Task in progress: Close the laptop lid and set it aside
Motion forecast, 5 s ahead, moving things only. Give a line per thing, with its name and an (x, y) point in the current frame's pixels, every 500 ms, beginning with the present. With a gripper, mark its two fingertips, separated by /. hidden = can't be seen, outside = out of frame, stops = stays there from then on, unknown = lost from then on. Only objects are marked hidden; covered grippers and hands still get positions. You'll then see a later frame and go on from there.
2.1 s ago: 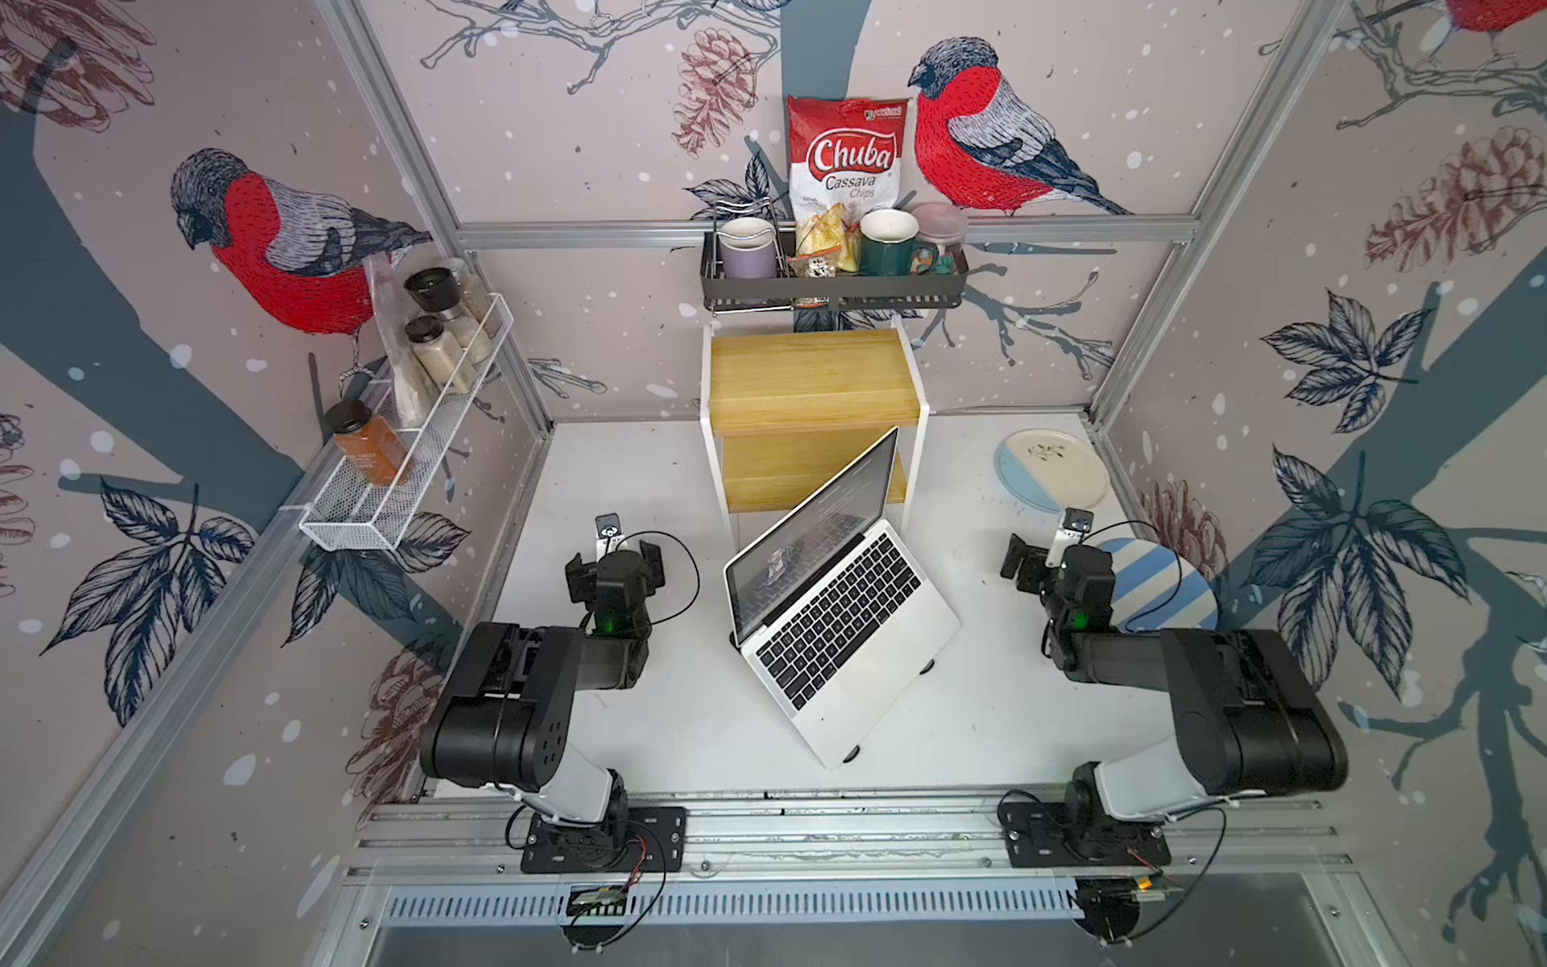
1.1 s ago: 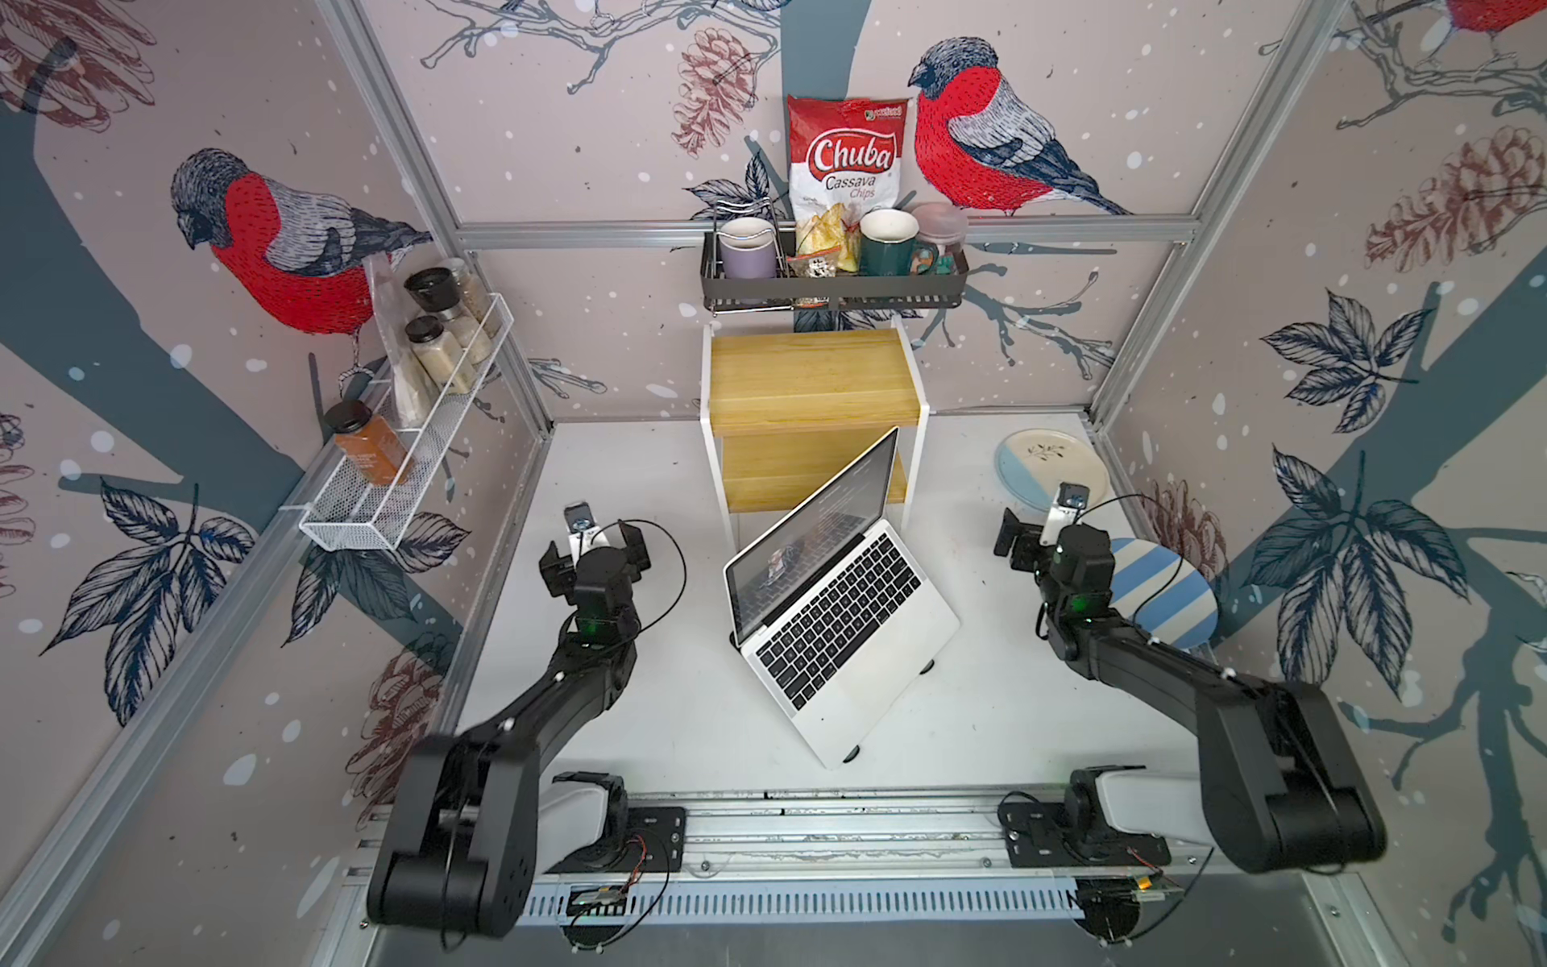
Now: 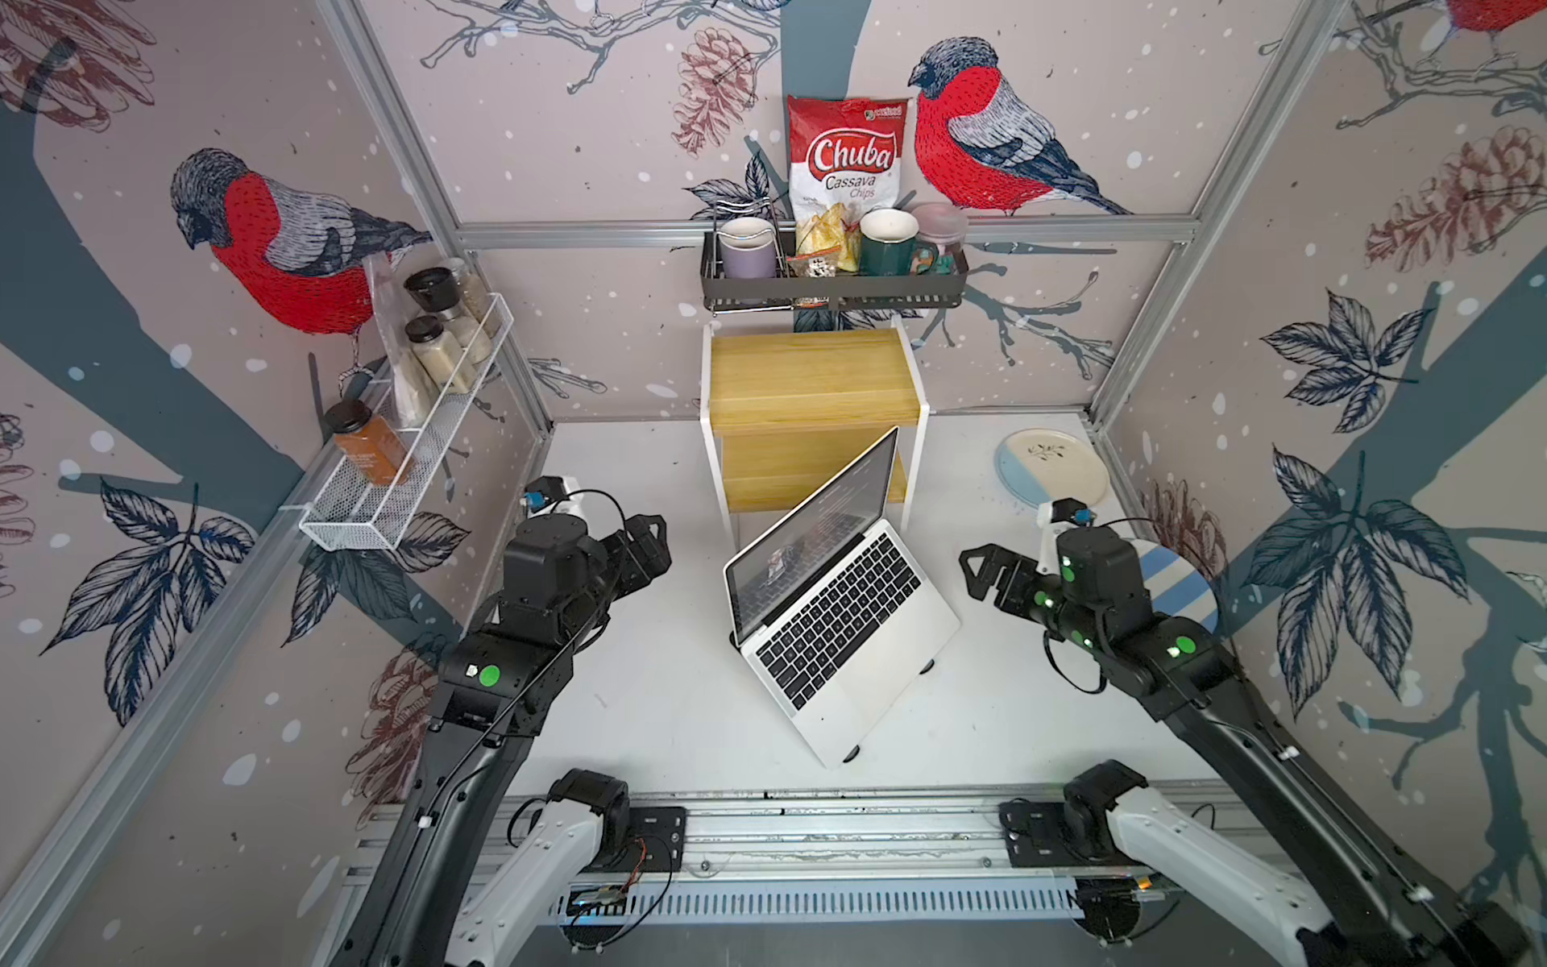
silver laptop: (839, 604) (839, 604) (841, 606) (845, 612) (849, 622) (850, 635) (845, 633) (839, 631) stops
robot's left gripper: (609, 546)/(661, 521) (666, 520)/(711, 514) (730, 510)/(760, 511) (759, 518)/(789, 521) (789, 536)/(822, 542) (797, 571)/(836, 580) (766, 551)/(812, 560) (717, 513)/(770, 519) (764, 523)/(792, 528) (799, 540)/(816, 544) (818, 546)/(826, 547)
robot's right gripper: (962, 557)/(1018, 576) (941, 662)/(981, 667) (942, 677)/(976, 686) (935, 683)/(962, 690) (922, 687)/(948, 692) (913, 680)/(940, 686) (908, 674)/(935, 681) (908, 685)/(936, 691) (927, 696)/(937, 698) (900, 681)/(905, 682) (888, 676)/(893, 677)

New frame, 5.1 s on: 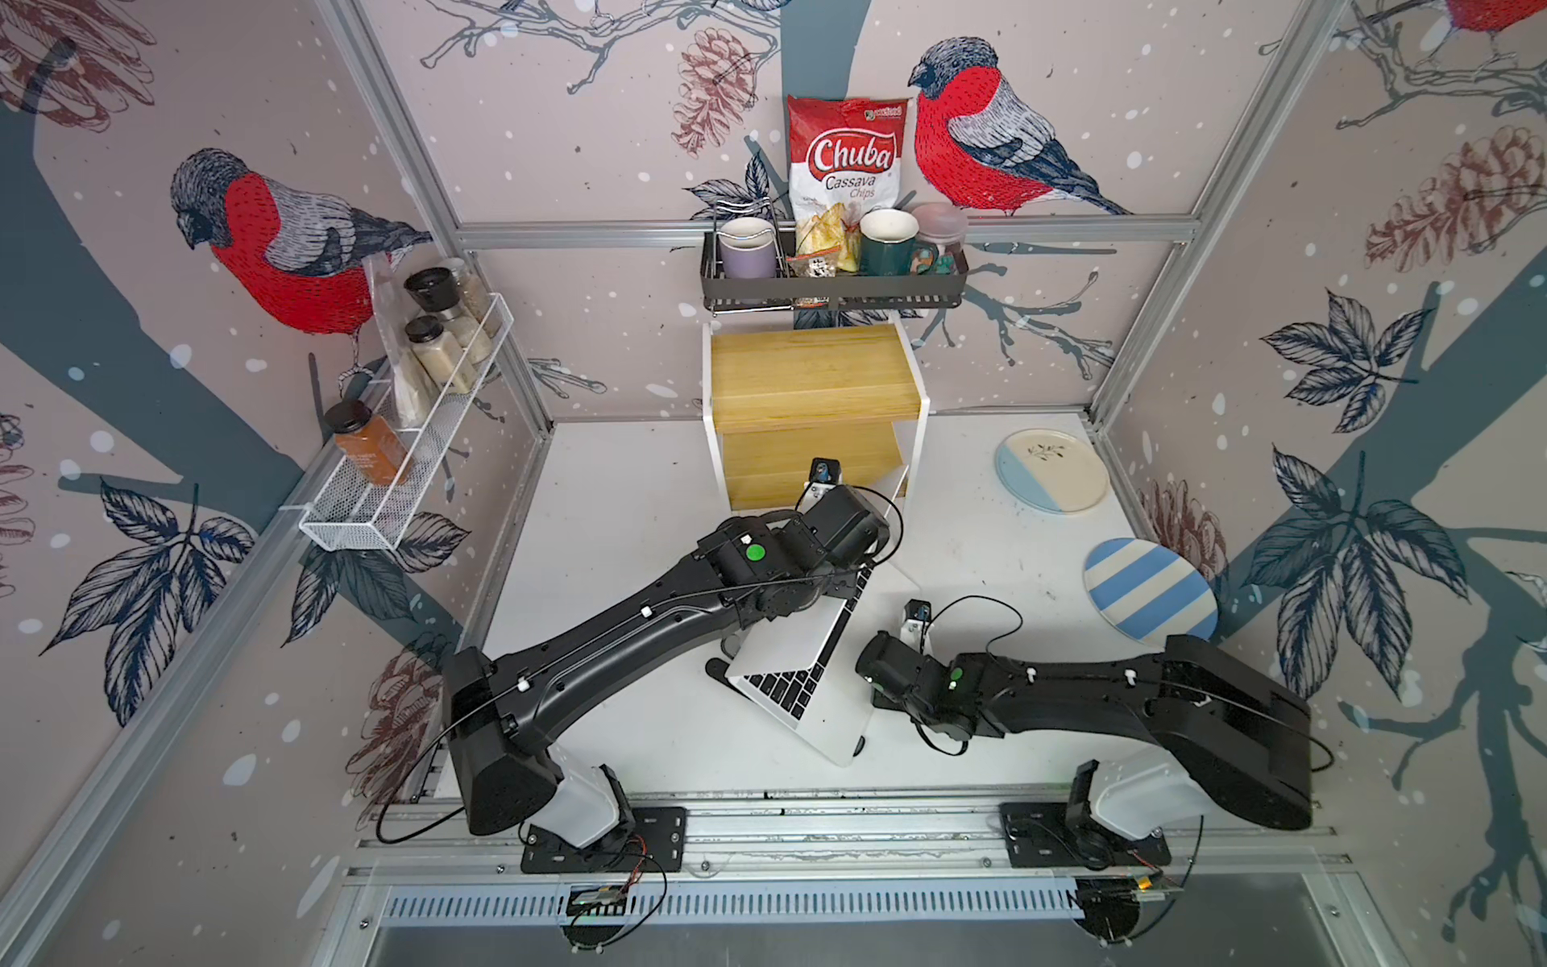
robot's left gripper: (821, 550)/(828, 551) (807, 575)/(814, 576) (797, 580)/(807, 581) (801, 558)/(808, 558) (824, 589)/(830, 590) (810, 590)/(816, 591) (803, 586)/(810, 586) (764, 571)/(803, 574) (742, 582)/(794, 591) stops
robot's right gripper: (887, 676)/(892, 676) (883, 674)/(890, 675) (901, 678)/(914, 681) (953, 633)/(962, 635) (952, 562)/(955, 563) (875, 550)/(877, 550) (867, 571)/(870, 571) (896, 639)/(899, 640) (892, 673)/(895, 674) (889, 675)/(892, 675) (901, 661)/(904, 661)

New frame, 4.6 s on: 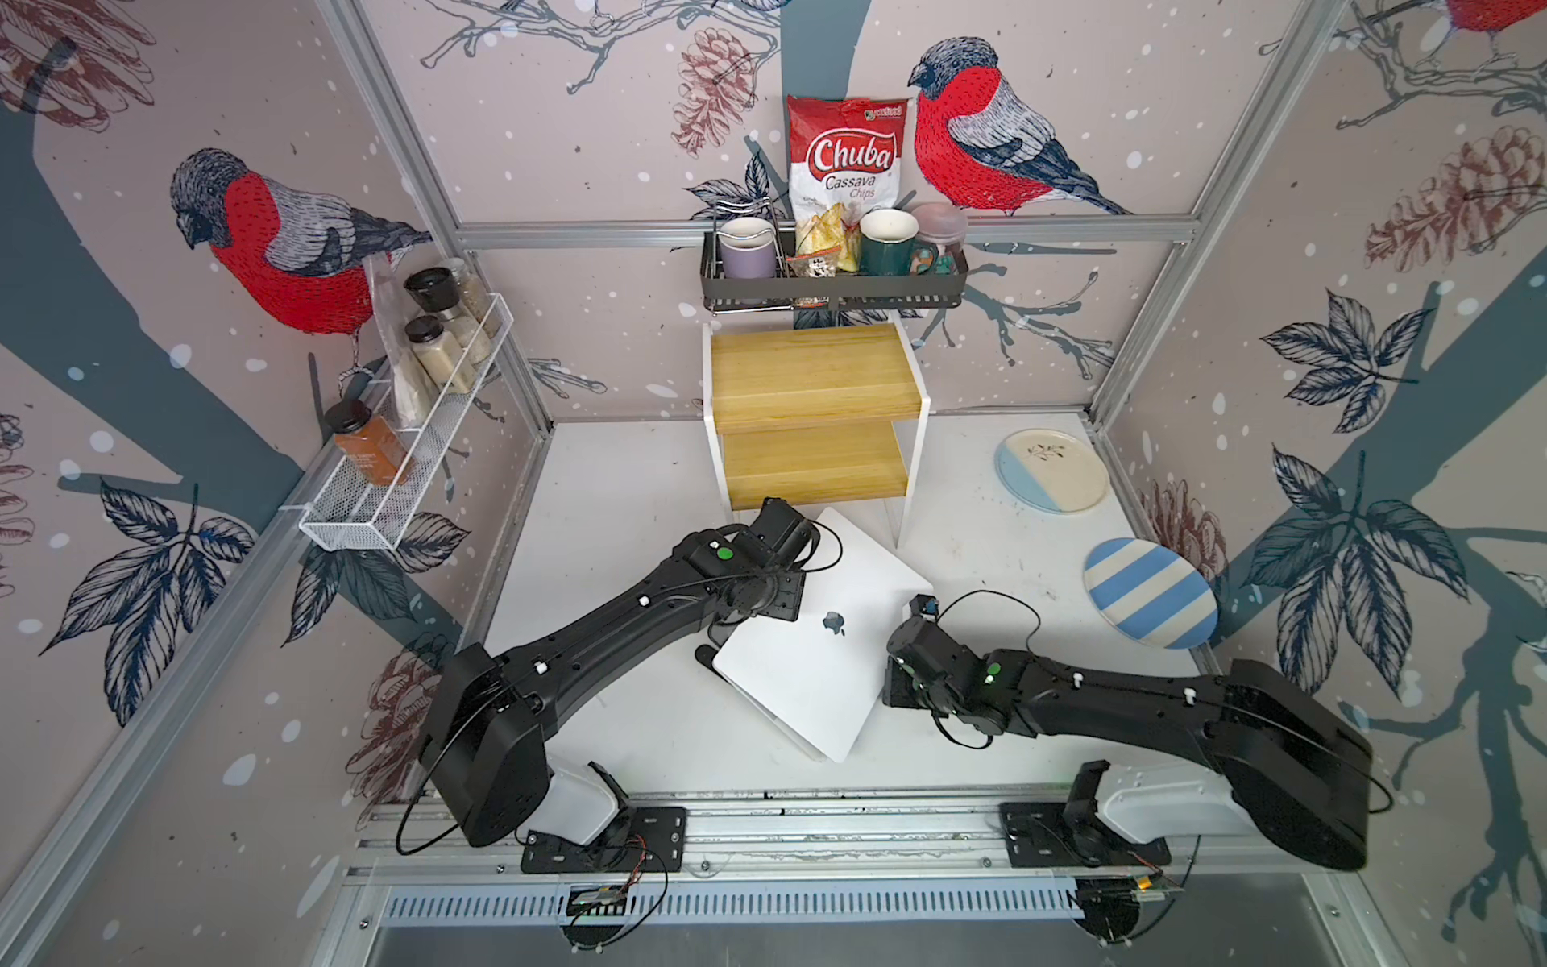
robot's left gripper: (749, 586)/(791, 595) (750, 592)/(791, 600) (758, 595)/(796, 601) (759, 596)/(796, 601) (761, 593)/(790, 597) (771, 592)/(792, 594) (777, 602)/(794, 602) (777, 614)/(794, 612) (796, 617)/(810, 615) (815, 620)/(822, 618) (817, 604)/(824, 602)

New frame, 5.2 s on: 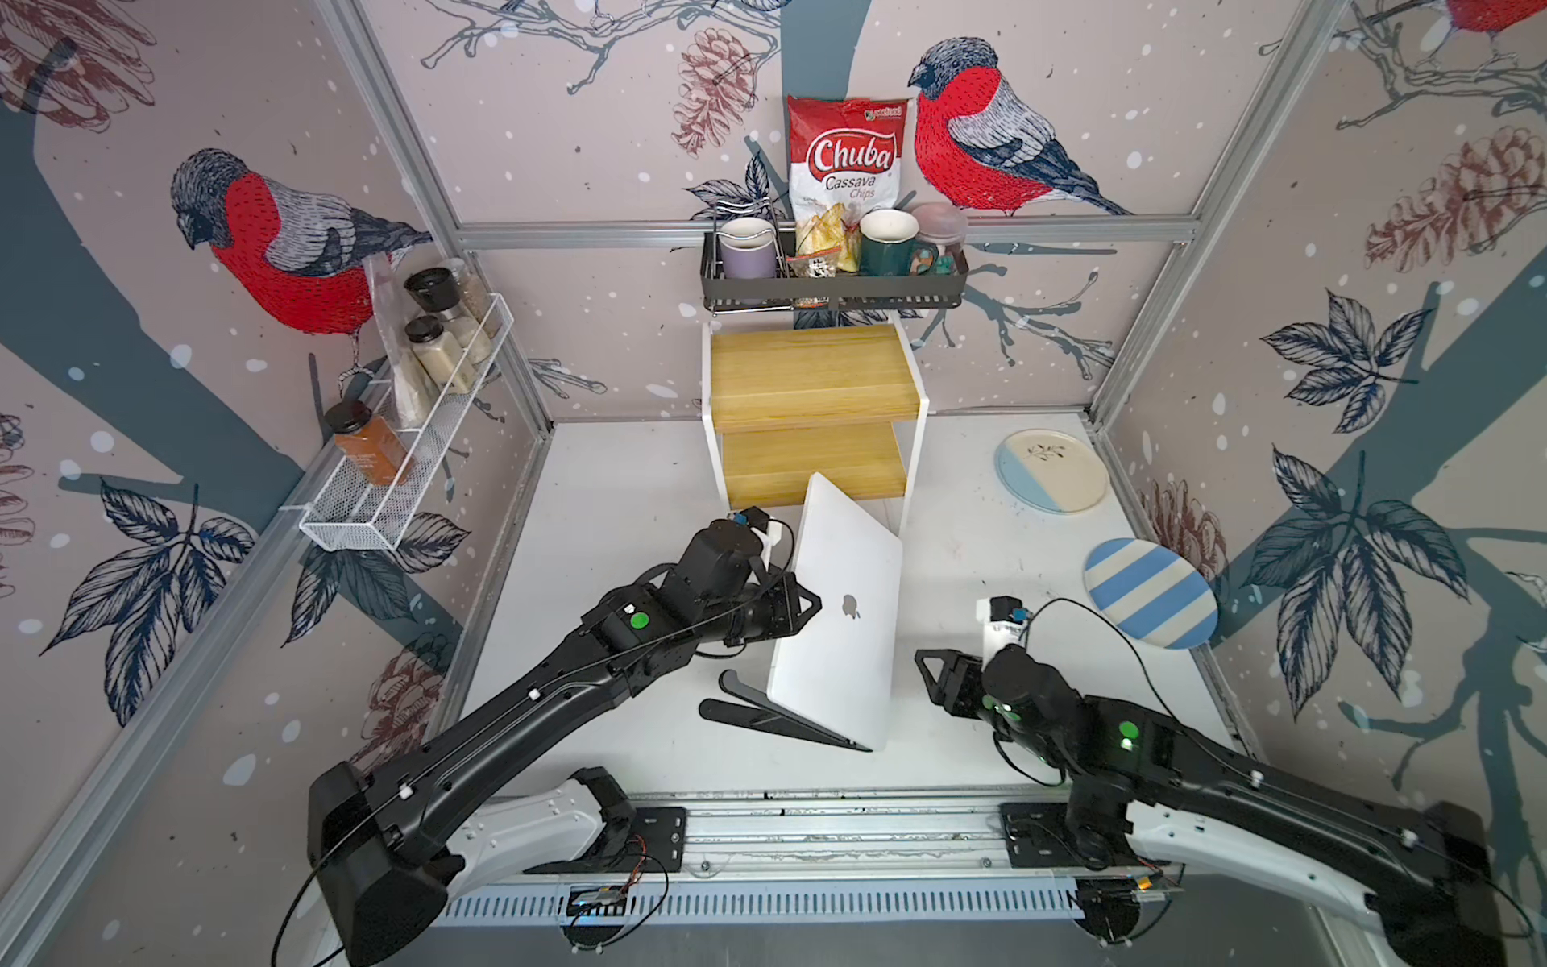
silver laptop: (841, 612) (818, 607) (846, 537) (842, 466) (847, 446) (850, 447) (849, 441) (834, 447) (828, 445) (831, 435) (828, 421)
robot's left gripper: (812, 604)/(819, 602) (772, 614)/(778, 613) (792, 553)/(796, 551) (783, 477)/(786, 473) (790, 459)/(792, 454) (792, 461)/(793, 456) (791, 459)/(792, 454) (774, 464)/(777, 455) (759, 466)/(765, 452) (739, 479)/(756, 451) (715, 498)/(739, 469)
robot's right gripper: (917, 655)/(947, 661) (979, 629)/(1008, 637) (947, 604)/(970, 603) (966, 570)/(972, 564) (980, 492)/(958, 511) (946, 507)/(923, 516) (923, 517)/(921, 518) (903, 503)/(901, 508) (888, 487)/(887, 493) (901, 468)/(900, 475) (901, 454)/(899, 461)

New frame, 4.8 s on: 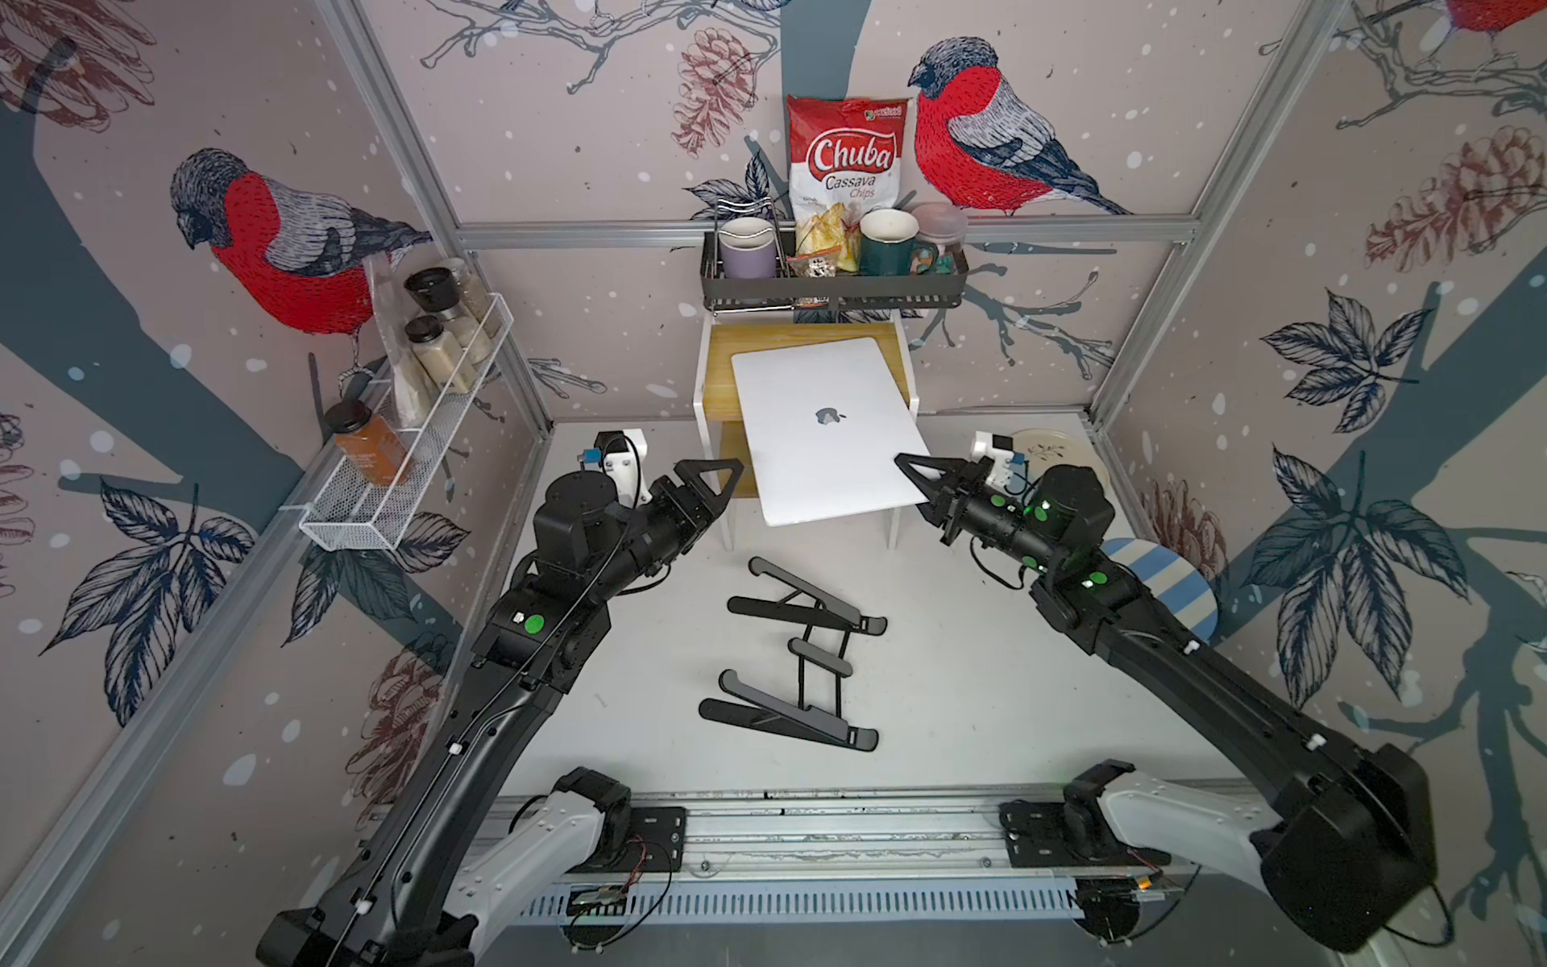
silver laptop: (829, 425) (827, 413) (820, 401) (810, 388) (807, 379) stops
robot's left gripper: (717, 493)/(740, 464) (719, 501)/(742, 471) (716, 500)/(738, 471) (715, 500)/(738, 471) (717, 502)/(741, 473) (718, 502)/(742, 474) (704, 501)/(738, 474) (625, 519)/(689, 498) (571, 552)/(640, 530) (547, 580)/(610, 552) (553, 584)/(612, 563)
robot's right gripper: (899, 458)/(898, 465) (897, 450)/(895, 457) (876, 435)/(875, 441) (865, 423)/(864, 429) (861, 411)/(860, 418) (863, 407)/(861, 418) (881, 397)/(873, 435) (957, 456)/(965, 497) (1035, 537)/(1099, 562) (1080, 539)/(1144, 575) (1034, 544)/(1096, 565)

